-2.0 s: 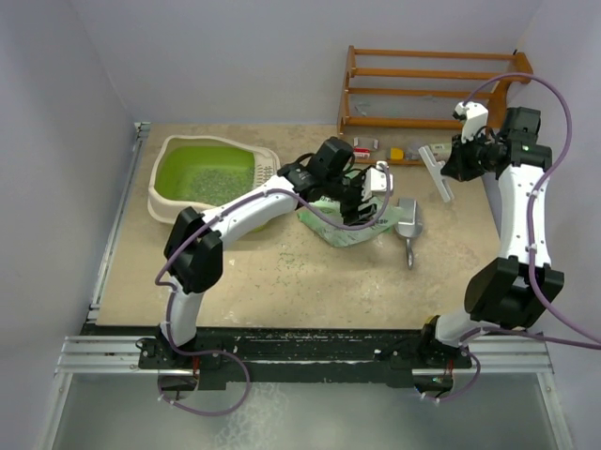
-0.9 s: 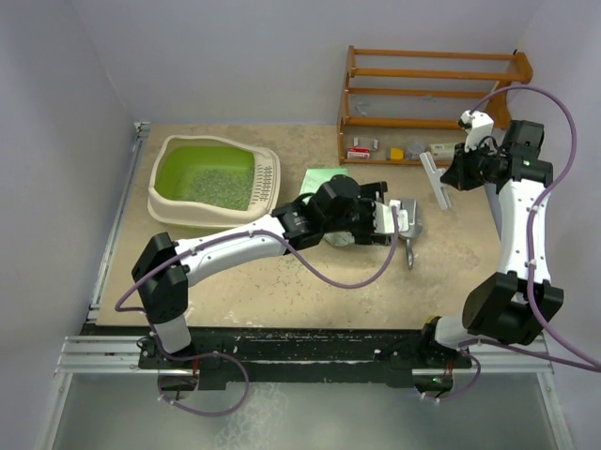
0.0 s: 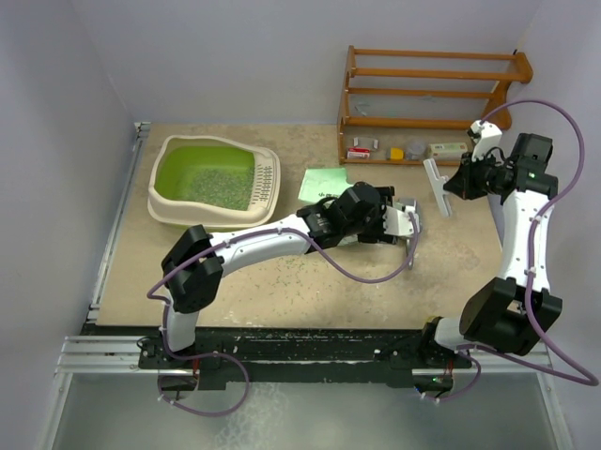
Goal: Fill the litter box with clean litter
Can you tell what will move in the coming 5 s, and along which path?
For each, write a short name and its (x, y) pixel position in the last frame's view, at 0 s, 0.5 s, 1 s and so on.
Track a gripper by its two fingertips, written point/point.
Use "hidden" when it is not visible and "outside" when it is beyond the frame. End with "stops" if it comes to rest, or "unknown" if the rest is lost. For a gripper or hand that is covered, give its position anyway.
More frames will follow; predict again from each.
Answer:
white bag clip: (438, 188) (436, 187) (433, 187) (432, 186) (429, 187) (424, 191) (418, 195) (403, 188) (386, 180) (381, 184) (383, 194)
robot's left gripper: (379, 195)/(381, 225) (370, 185)/(373, 214) (379, 188)/(382, 216) (381, 200)/(382, 220) (381, 195)/(382, 197) (384, 205)/(385, 215) (364, 203)/(366, 217) (349, 199)/(352, 214) (326, 194)/(331, 208) (315, 197)/(319, 211) (319, 202)/(319, 204)
robot's right gripper: (448, 185)/(449, 185) (445, 185)/(446, 184) (443, 185)/(444, 185) (444, 183)/(445, 183) (439, 181)/(440, 180) (437, 187)/(438, 186) (432, 190)/(433, 190) (419, 187)/(420, 187) (401, 166)/(402, 165) (393, 174)/(393, 173) (392, 188)/(393, 187)

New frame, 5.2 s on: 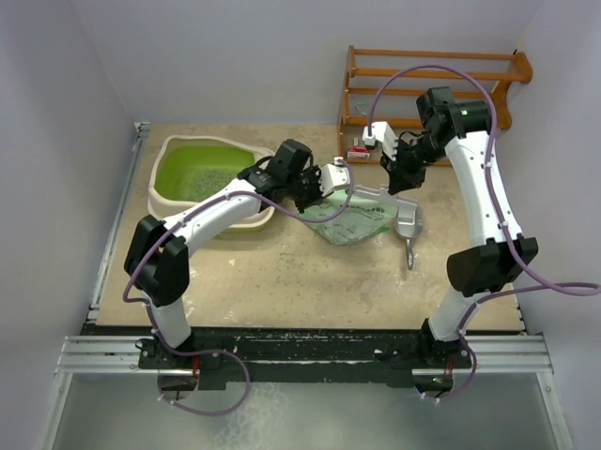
white bag clip: (384, 198) (383, 202) (382, 206) (381, 207) (380, 204) (376, 205) (371, 208) (376, 203) (379, 201) stops
robot's left gripper: (323, 201)/(324, 203) (331, 201)/(331, 202) (333, 200)/(333, 202) (335, 199)/(336, 201) stops
robot's right gripper: (391, 189)/(391, 188) (390, 197)/(390, 195) (386, 197)/(386, 196) (385, 197)/(385, 195) (383, 196)/(383, 195) (377, 196)/(378, 195) (374, 200)/(374, 199) (376, 194)/(377, 193) (378, 193)/(378, 192) (382, 197)/(382, 196) (384, 194)/(384, 193)

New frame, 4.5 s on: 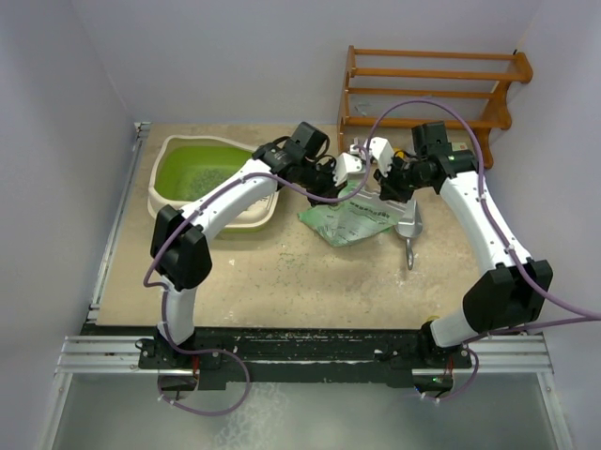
white bag clip: (383, 202) (383, 201) (380, 209) (381, 217) (386, 212) (389, 207) (391, 204) (390, 202) stops
robot's left gripper: (337, 201)/(338, 203) (338, 196)/(338, 198) (342, 191)/(342, 193) (339, 155)/(341, 158) (331, 167)/(335, 181) (333, 170)/(337, 194) (331, 175)/(333, 200) (331, 191)/(331, 193) (338, 185)/(338, 187) (339, 185)/(339, 195) (336, 184)/(336, 201)
robot's right gripper: (382, 197)/(382, 196) (384, 194)/(384, 193) (382, 193)/(383, 191) (380, 210)/(380, 209) (395, 200)/(396, 199) (398, 202)/(398, 201) (398, 199)/(399, 198) (398, 198)/(398, 197) (396, 186)/(396, 185) (393, 193)/(393, 192) (393, 193)/(393, 192)

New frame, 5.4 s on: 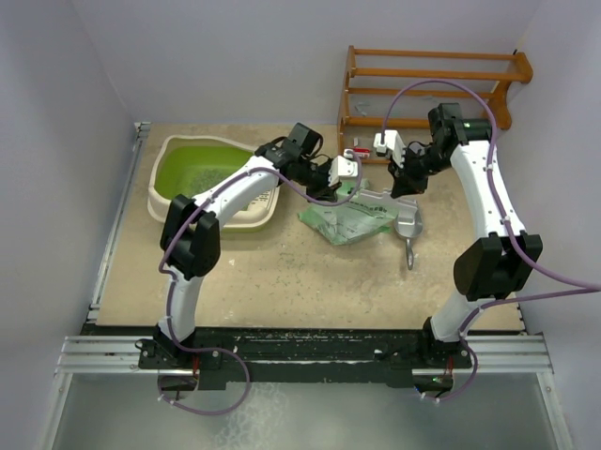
white bag clip: (387, 201) (385, 202) (383, 201) (385, 198) (388, 201) (387, 203) (384, 203) (382, 204) (379, 206) (375, 203) (373, 202)
robot's right gripper: (393, 193)/(393, 192) (387, 196)/(387, 195) (387, 195)/(387, 194) (389, 180)/(389, 178) (394, 185)/(395, 184) (393, 196)/(393, 195) (389, 198)/(389, 197) (386, 196)/(387, 195) (382, 199)/(382, 198) (378, 196)/(378, 195) (374, 199)/(377, 193)

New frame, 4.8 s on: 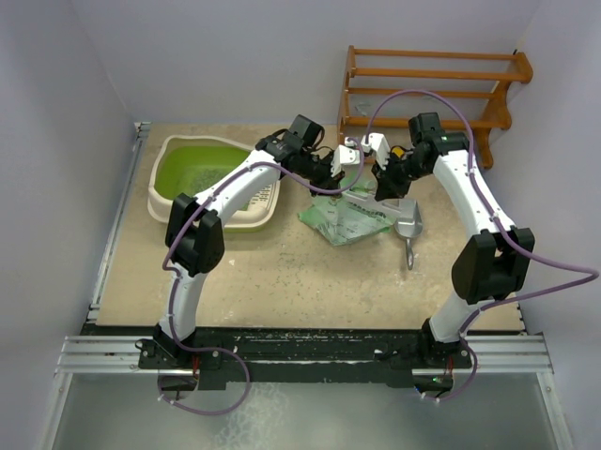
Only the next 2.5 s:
robot's left gripper: (343, 196)/(343, 197) (341, 195)/(341, 201) (340, 177)/(343, 198) (299, 139)/(312, 162) (212, 122)/(241, 133) (203, 137)/(234, 142)
robot's right gripper: (376, 197)/(376, 196) (369, 208)/(377, 189) (370, 196)/(383, 175) (407, 171)/(430, 159) (429, 164)/(461, 163) (437, 170)/(469, 172)

